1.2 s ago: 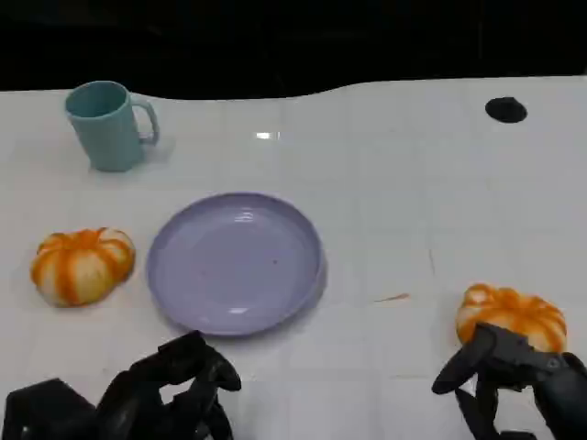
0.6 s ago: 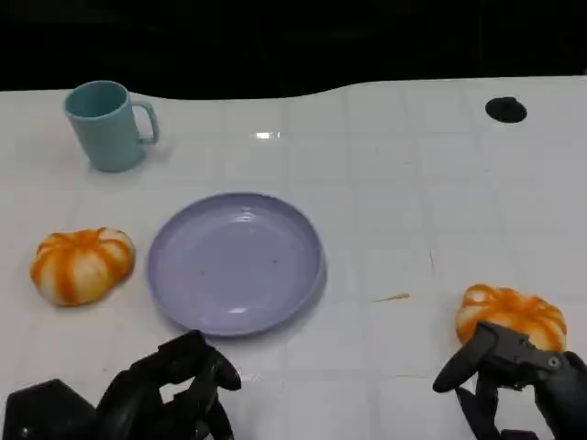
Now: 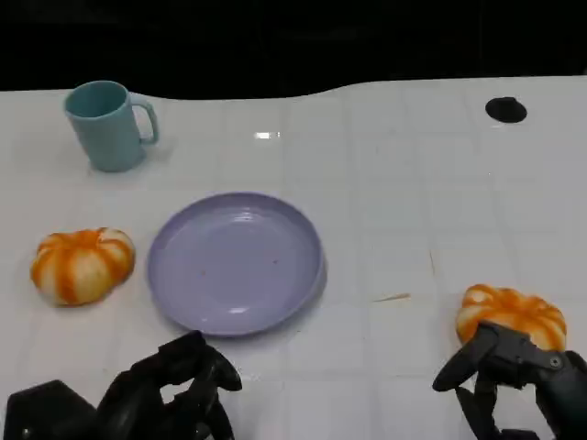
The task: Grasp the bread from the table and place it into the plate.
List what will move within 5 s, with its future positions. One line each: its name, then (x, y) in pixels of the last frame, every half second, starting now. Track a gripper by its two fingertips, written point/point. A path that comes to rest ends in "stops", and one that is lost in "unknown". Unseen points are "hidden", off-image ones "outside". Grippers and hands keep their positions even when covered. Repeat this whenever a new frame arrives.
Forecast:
orange striped bread roll: (511, 331) (511, 331) (511, 331) (511, 331) (511, 331) (511, 331) (511, 327) (506, 318) (477, 294) (448, 269) (368, 244)
right gripper: (435, 389)/(457, 388) (429, 335)/(454, 389) (454, 291)/(485, 401) (472, 290)/(522, 417) (462, 293)/(517, 408) (460, 299)/(512, 400) (462, 305)/(504, 381) (458, 304)/(489, 354) (430, 283)/(460, 331) (403, 262)/(430, 309) (323, 240)/(354, 284)

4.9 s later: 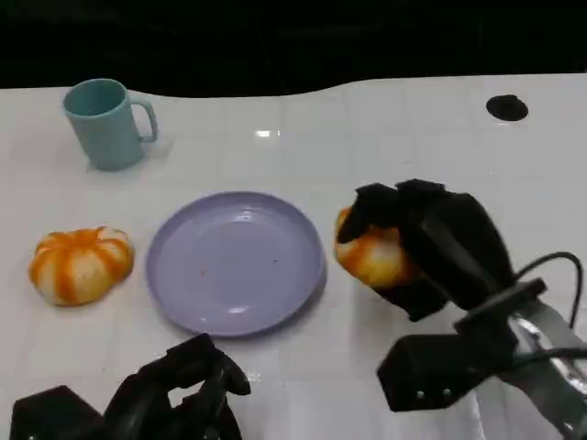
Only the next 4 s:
orange striped bread roll: (384, 245) (305, 239) (274, 236) (243, 253) (233, 290) stops
right gripper: (338, 240)/(370, 285) (260, 237)/(290, 278) (232, 227)/(262, 274) (211, 212)/(249, 292) (228, 226)/(265, 313) (279, 276)/(309, 327) (330, 326)/(354, 341) (388, 371)/(409, 367) (435, 407)/(456, 401)

